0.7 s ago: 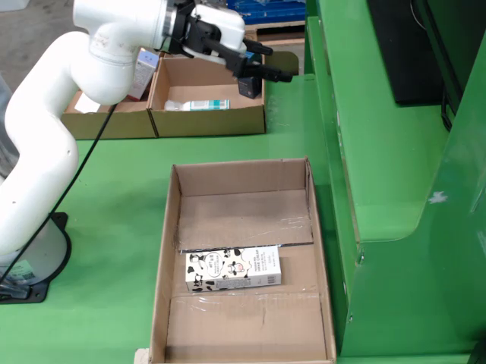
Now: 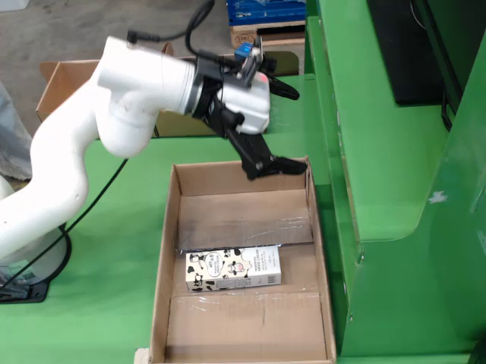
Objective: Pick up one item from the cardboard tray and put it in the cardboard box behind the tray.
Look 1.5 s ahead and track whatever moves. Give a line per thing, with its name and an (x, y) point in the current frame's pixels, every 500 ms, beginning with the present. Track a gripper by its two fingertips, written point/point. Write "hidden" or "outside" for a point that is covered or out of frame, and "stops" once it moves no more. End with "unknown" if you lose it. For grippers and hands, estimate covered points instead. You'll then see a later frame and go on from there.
robot's right gripper: (298, 111)/(301, 176) (293, 81)/(308, 155) (265, 57)/(300, 124) (237, 61)/(283, 116)

